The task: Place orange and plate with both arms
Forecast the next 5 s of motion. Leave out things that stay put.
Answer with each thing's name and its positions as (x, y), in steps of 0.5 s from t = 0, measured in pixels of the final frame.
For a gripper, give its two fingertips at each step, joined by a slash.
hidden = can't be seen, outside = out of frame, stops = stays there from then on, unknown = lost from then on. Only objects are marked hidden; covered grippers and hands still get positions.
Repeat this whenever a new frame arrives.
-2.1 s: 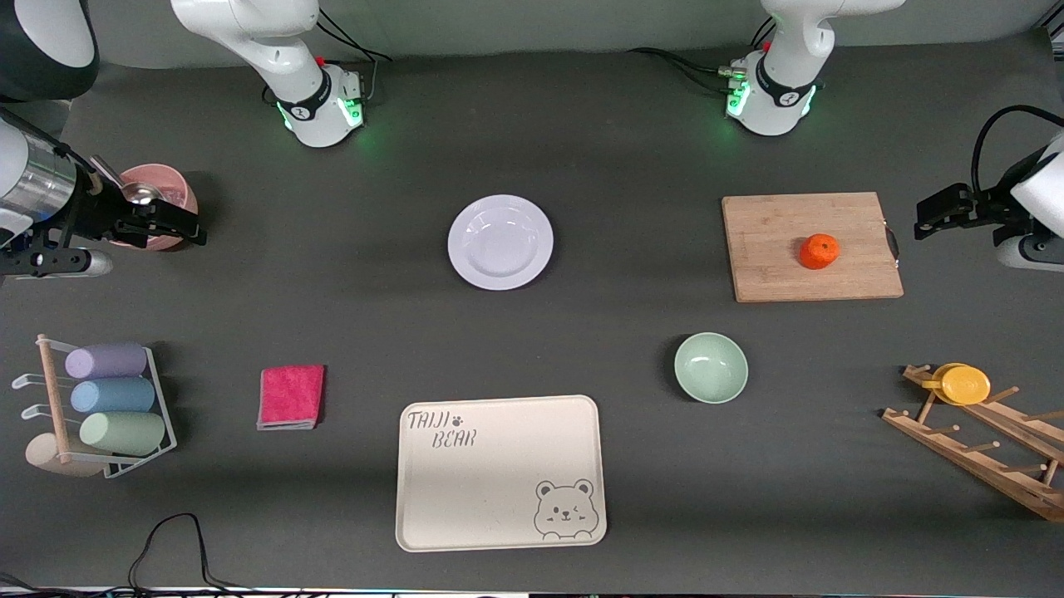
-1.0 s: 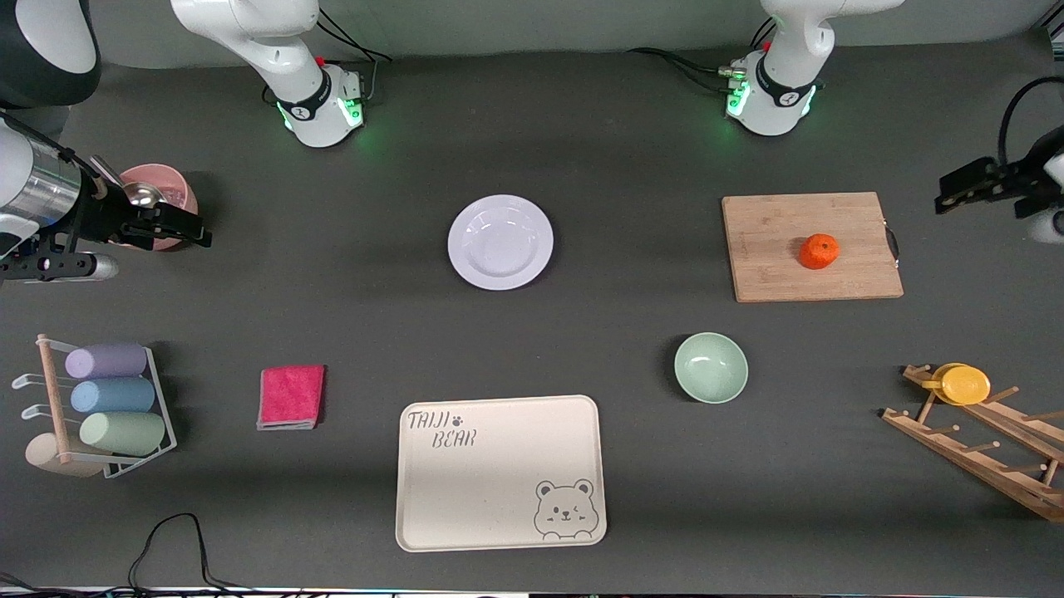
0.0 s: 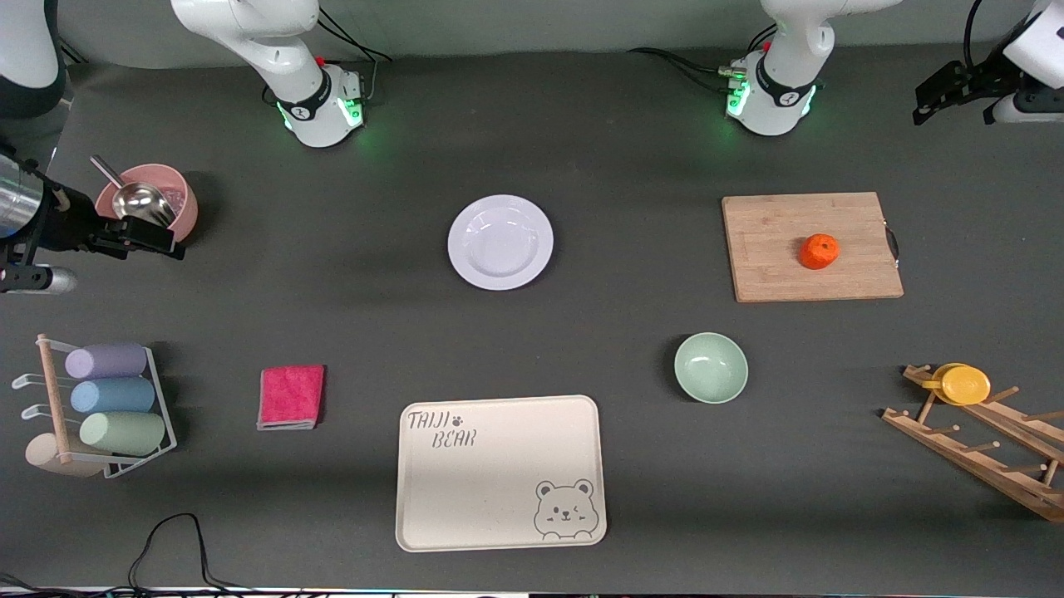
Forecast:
orange: (818, 251) (818, 251) (818, 251) (818, 251) (818, 251) (816, 254) (820, 257) (868, 244) (870, 228) (741, 218) (583, 211)
robot's left gripper: (918, 119)/(984, 118) (874, 177)/(930, 177) (834, 214)/(884, 215) (817, 233)/(863, 234) (804, 242)/(848, 244) (799, 248)/(841, 250) (803, 251)/(833, 253) (843, 241)/(878, 243) (868, 222)/(909, 222) (714, 213)/(756, 209) (554, 206)/(592, 200)
robot's right gripper: (130, 253)/(182, 254) (127, 293)/(178, 296) (145, 318)/(195, 321) (164, 343)/(219, 343) (189, 358)/(245, 353) (194, 359)/(250, 353) (194, 359)/(250, 353) (194, 359)/(250, 353) (194, 359)/(250, 353) (195, 359)/(251, 353) (207, 359)/(262, 353)

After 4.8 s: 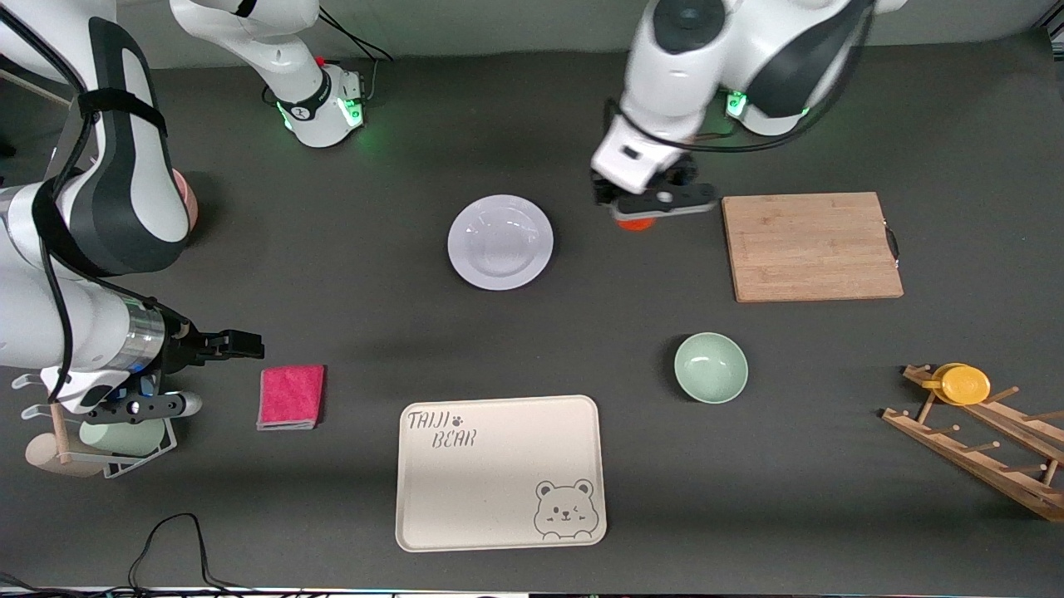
orange: (635, 213) (514, 208) (501, 226) (501, 236) stops
robot's left gripper: (612, 210)/(652, 204) (495, 207)/(530, 201) (476, 225)/(507, 221) (489, 236)/(518, 231) (484, 236)/(518, 231) (484, 235)/(526, 228) (547, 209)/(603, 197) (749, 242)/(815, 228) (886, 256)/(955, 246) (930, 250)/(1004, 245) (925, 244)/(999, 244)
robot's right gripper: (205, 358)/(259, 352) (209, 359)/(263, 353) (215, 358)/(268, 352) (234, 355)/(283, 350) (276, 346)/(310, 346) (302, 341)/(321, 345) (327, 332)/(329, 333) (367, 314)/(362, 310) (397, 270)/(394, 260) (415, 256)/(415, 241) (440, 252)/(444, 235)

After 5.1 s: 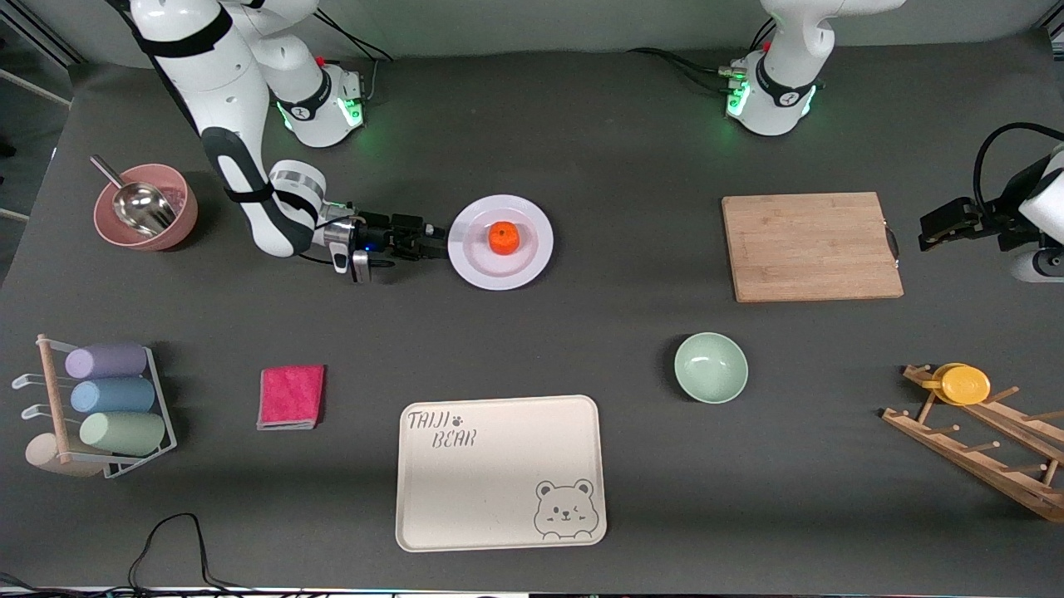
orange: (504, 238) (504, 238) (506, 238) (512, 232) (515, 233) (514, 251) (503, 291) (490, 353) (482, 408) (491, 432) (499, 456)
white round plate: (500, 241) (500, 241) (503, 241) (506, 240) (508, 242) (507, 261) (496, 301) (486, 344) (480, 384) (489, 409) (497, 434)
robot's right gripper: (443, 252)/(446, 235) (457, 250)/(462, 232) (466, 249)/(471, 233) (471, 244)/(471, 243) (471, 244)/(471, 243) (469, 264)/(469, 264) (454, 304)/(454, 304) (433, 344)/(432, 345) (430, 394)/(430, 394) (445, 441)/(445, 441) (454, 456)/(455, 456)

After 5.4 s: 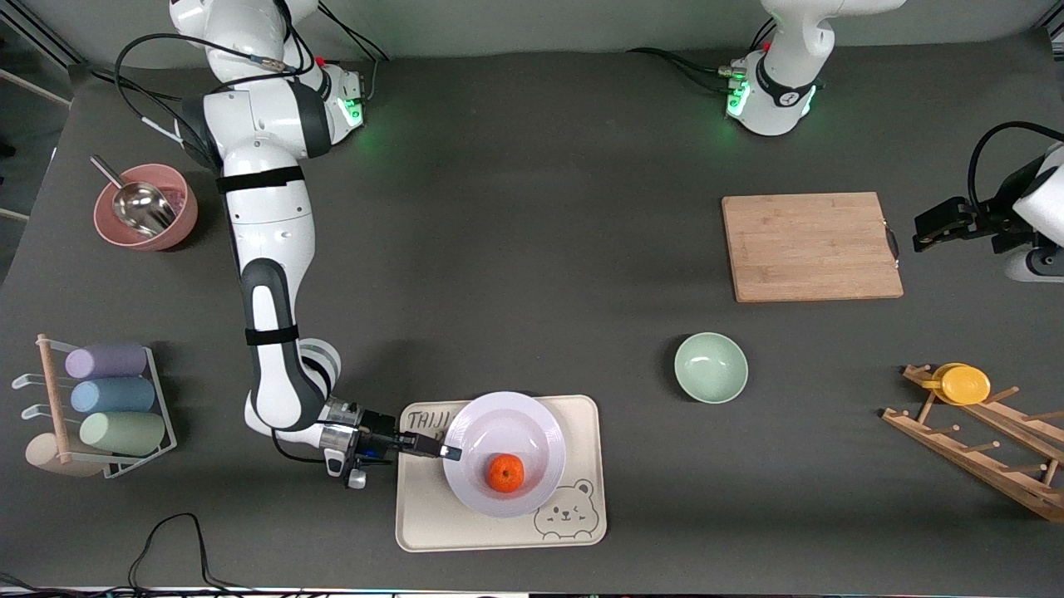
robot's right gripper: (460, 455)/(460, 455) (459, 458)/(460, 457) (432, 465)/(442, 459) (377, 456)/(401, 447) (301, 412)/(336, 395) (209, 361)/(252, 347) (190, 337)/(235, 324) (150, 318)/(203, 310) (138, 310)/(191, 305) (140, 306)/(193, 302) (165, 280)/(217, 272)

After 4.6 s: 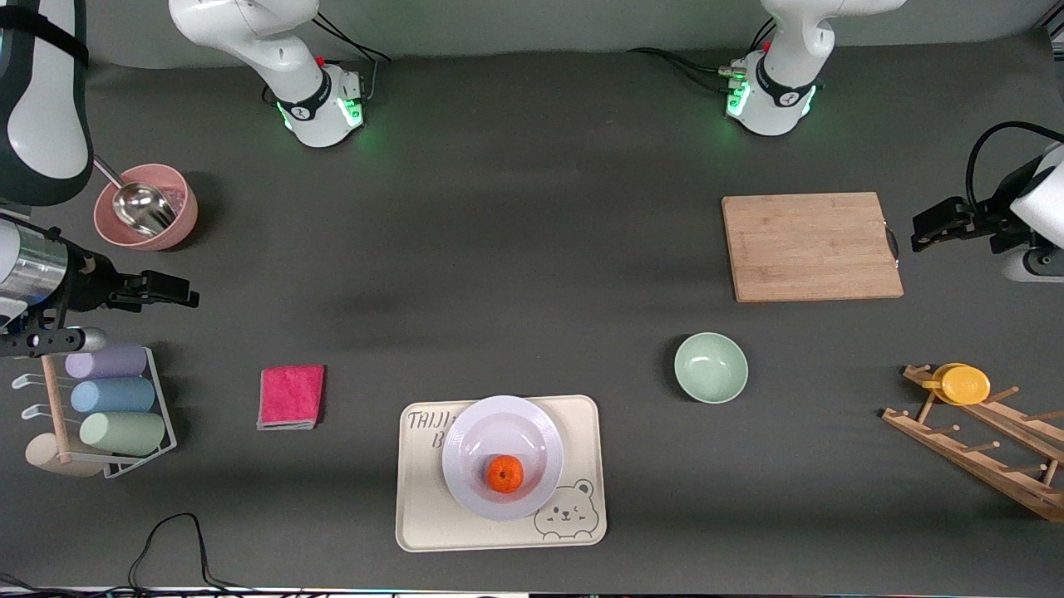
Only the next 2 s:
robot's right gripper: (143, 305)/(196, 301) (170, 276)/(222, 268) (182, 262)/(236, 253) (159, 249)/(215, 240) (143, 234)/(199, 226)

